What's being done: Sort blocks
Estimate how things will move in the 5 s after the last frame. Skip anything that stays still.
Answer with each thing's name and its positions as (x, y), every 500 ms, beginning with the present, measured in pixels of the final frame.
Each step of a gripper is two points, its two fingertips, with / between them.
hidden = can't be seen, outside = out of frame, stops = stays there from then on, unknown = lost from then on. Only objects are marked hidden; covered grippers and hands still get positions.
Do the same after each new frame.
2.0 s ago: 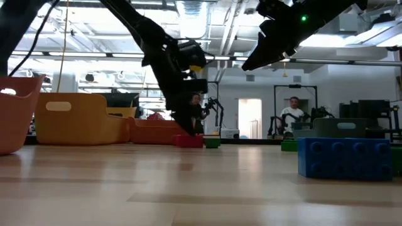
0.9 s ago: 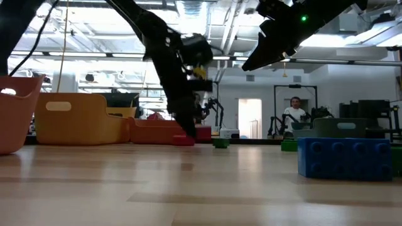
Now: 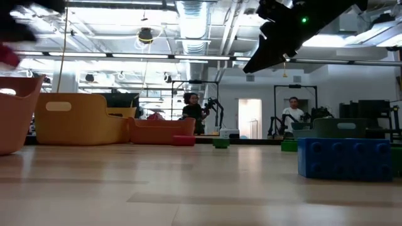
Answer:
large blue brick: (345, 159) (345, 159) (345, 159) (345, 159) (345, 159) (345, 159) (315, 137) (250, 93) (246, 84) (288, 104) (314, 116)
robot's left gripper: outside outside (30, 11)/outside (119, 47)/(121, 35) (128, 66)/(132, 61) (132, 66)/(137, 62) (139, 63)/(140, 63) (161, 66)/(162, 71) (171, 61)/(175, 66) (172, 60)/(178, 62) (181, 78)/(186, 81)
robot's right gripper: (244, 72)/(250, 71) (239, 58)/(244, 60) (279, 58)/(270, 69) (319, 101)/(297, 104) (339, 135)/(307, 133) (358, 196)/(320, 178) (302, 164)/(293, 158) (239, 98)/(236, 96) (205, 75)/(206, 77) (273, 103)/(276, 102) (312, 124)/(317, 122)

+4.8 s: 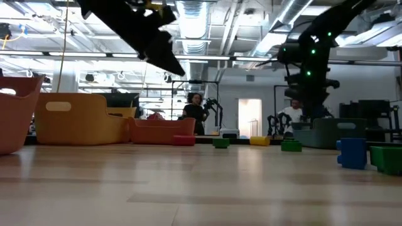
blue brick: (352, 153) (352, 153) (352, 153) (352, 153) (352, 153) (352, 153) (352, 153) (352, 153) (352, 153) (326, 149) (307, 108)
robot's left gripper: (178, 71)/(184, 72) (183, 74)/(189, 76) (182, 76)/(187, 79) (183, 75)/(188, 77) (183, 76)/(187, 77) (183, 76)/(187, 77) (181, 79)/(185, 80) (181, 79)/(185, 80) (179, 81)/(183, 82) (179, 80)/(182, 82) (173, 77)/(175, 79)
robot's right gripper: (307, 117)/(311, 115) (314, 130)/(322, 127) (290, 94)/(297, 92) (280, 82)/(283, 87) (311, 70)/(309, 80) (378, 123)/(344, 117) (381, 137)/(332, 125) (384, 137)/(333, 128) (374, 154)/(333, 147) (342, 151)/(332, 149) (306, 102)/(305, 102)

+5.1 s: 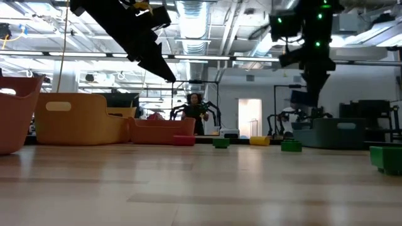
small green brick: (220, 143) (220, 143) (220, 143) (220, 143) (220, 143) (220, 143) (220, 143) (220, 143) (220, 143) (221, 143) (210, 131)
robot's left gripper: (172, 78)/(175, 79) (176, 74)/(178, 75) (175, 75)/(178, 76) (173, 77)/(175, 78) (184, 90)/(186, 92) (205, 108)/(206, 111) (204, 109)/(199, 113) (220, 124)/(215, 127) (220, 142)/(214, 146) (221, 141)/(218, 144) (221, 133)/(219, 136)
robot's right gripper: (312, 103)/(311, 102) (328, 118)/(330, 117) (329, 132)/(331, 130) (316, 118)/(321, 115) (302, 79)/(307, 78) (283, 66)/(285, 67) (289, 57)/(290, 58) (290, 52)/(291, 53) (294, 49)/(294, 50) stops

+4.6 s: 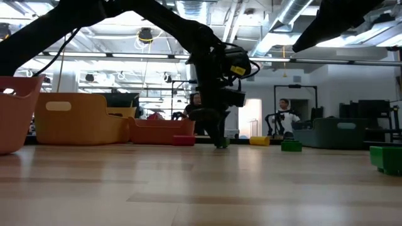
small green brick: (222, 143) (207, 128) (193, 113) (178, 98) (165, 101) (165, 119) hidden hidden hidden hidden hidden
robot's left gripper: (220, 140)/(217, 143) (224, 128)/(222, 130) (214, 105)/(213, 106) (178, 99)/(175, 99) (164, 103)/(163, 104) (162, 121)/(164, 123) (159, 121)/(161, 126) (181, 103)/(177, 108) (191, 121)/(184, 127) (191, 133)/(186, 141) (188, 138)/(182, 144)
robot's right gripper: (293, 48)/(293, 49) (293, 47)/(293, 49) (291, 46)/(293, 49) (293, 55)/(295, 57) (279, 53)/(282, 55) (277, 52)/(280, 54) (277, 53)/(280, 55) (278, 53)/(281, 56) stops

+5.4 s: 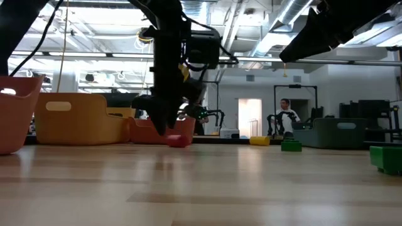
red cylinder block: (177, 141) (178, 141) (177, 141) (178, 141) (178, 141) (178, 141) (177, 141) (175, 120) (151, 64) hidden hidden
robot's left gripper: (172, 128)/(163, 135) (165, 132)/(160, 137) (168, 131)/(170, 135) (177, 118)/(177, 122) (178, 124)/(164, 128) (181, 138)/(167, 141) (183, 145)/(171, 147) (183, 131)/(174, 134) (162, 68)/(154, 72) (61, 4)/outside outside
robot's right gripper: (279, 58)/(282, 59) (278, 57)/(282, 59) (279, 57)/(282, 59) (280, 55)/(283, 57) (279, 53)/(282, 56) (279, 53)/(282, 56) (280, 54)/(283, 57) (280, 54)/(283, 57) (280, 54)/(283, 57) (276, 48)/(280, 53) (274, 46)/(278, 52)

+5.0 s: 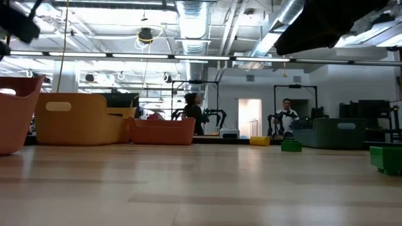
green brick: (389, 160) (389, 160) (389, 160) (389, 160) (364, 144) (322, 118) (279, 92) (218, 37) hidden hidden hidden
robot's left gripper: outside outside outside (52, 53)/(42, 34) (56, 55)/(46, 38) (55, 55)/(45, 37) (118, 39)/(109, 43) (153, 26)/(152, 40) (168, 5)/(167, 18) outside outside
robot's right gripper: (274, 46)/(278, 52) (277, 45)/(277, 54) (348, 86)/(331, 91) (399, 119)/(367, 120) outside/(375, 150) (401, 168)/(377, 155) (304, 118)/(302, 115) (197, 23)/(199, 30) outside outside outside

